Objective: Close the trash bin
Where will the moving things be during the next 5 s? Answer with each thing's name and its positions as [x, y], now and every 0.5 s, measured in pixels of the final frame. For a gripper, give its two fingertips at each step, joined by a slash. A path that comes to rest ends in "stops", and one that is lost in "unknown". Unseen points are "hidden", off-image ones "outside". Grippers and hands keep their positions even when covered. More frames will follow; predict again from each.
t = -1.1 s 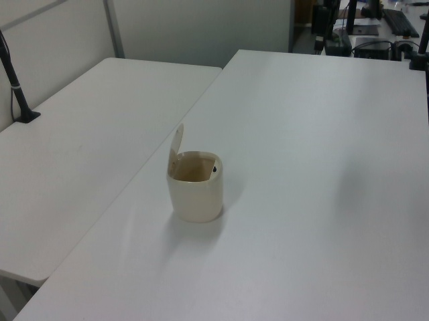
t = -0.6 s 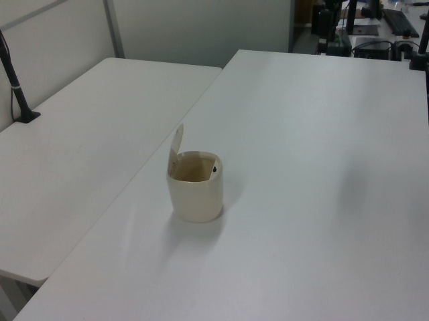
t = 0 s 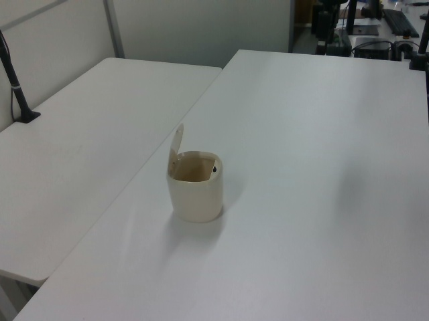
gripper: [326, 45]/[320, 55] [294, 53]/[280, 61] [214, 84]/[212, 84] [174, 104]/[174, 103] [165, 122]/[165, 121] [166, 134]/[165, 134] [170, 136]/[169, 136] [189, 147]/[189, 147] [198, 158]/[198, 158] [203, 165]/[202, 165] [204, 166]/[204, 166]

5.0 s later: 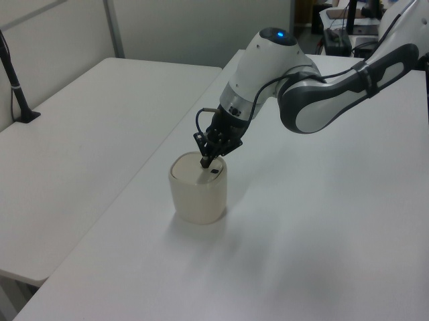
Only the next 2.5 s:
gripper: [204, 166]/[204, 166] [216, 134]/[216, 134] [259, 82]/[259, 82] [318, 41]/[316, 42] [334, 30]/[325, 36] [329, 30]/[320, 39]

